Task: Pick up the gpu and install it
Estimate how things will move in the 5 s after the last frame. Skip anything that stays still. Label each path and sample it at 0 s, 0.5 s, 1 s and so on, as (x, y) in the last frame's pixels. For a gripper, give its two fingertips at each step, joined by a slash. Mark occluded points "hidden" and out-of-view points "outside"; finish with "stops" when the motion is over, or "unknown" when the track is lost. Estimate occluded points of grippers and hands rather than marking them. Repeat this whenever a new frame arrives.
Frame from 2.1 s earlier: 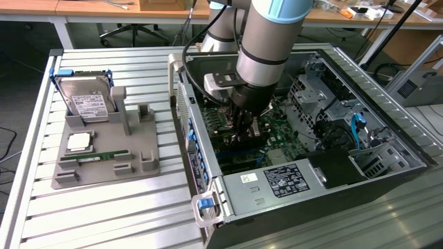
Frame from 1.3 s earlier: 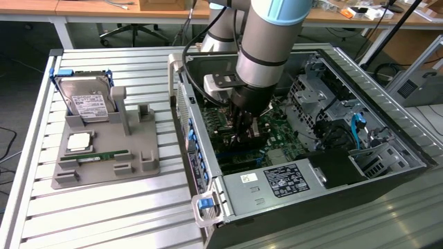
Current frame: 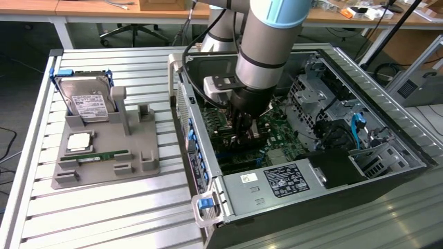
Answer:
robot gripper: (233, 147)/(232, 139) (234, 146)/(232, 136) (235, 140)/(233, 131) (236, 132)/(235, 125) (238, 130)/(237, 125) (245, 128)/(245, 125) (254, 127)/(253, 125) (258, 127)/(257, 125) stops

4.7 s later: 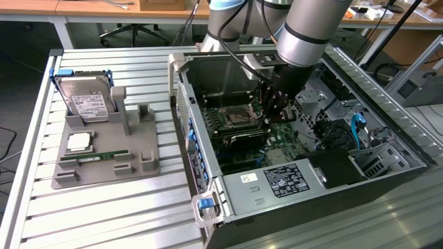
robot gripper: (260, 127)/(259, 125) (258, 128)/(258, 126) (254, 128)/(253, 126) (248, 129)/(248, 127) (245, 130)/(244, 128) (243, 131)/(242, 128) stops

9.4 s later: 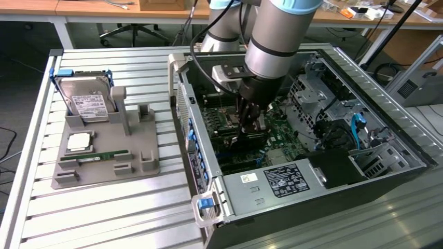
robot gripper: (238, 138)/(237, 136) (237, 138)/(236, 136) (235, 138)/(234, 136) (233, 138)/(233, 136) (232, 138)/(231, 136) (230, 138)/(230, 136) (229, 138)/(228, 136) stops

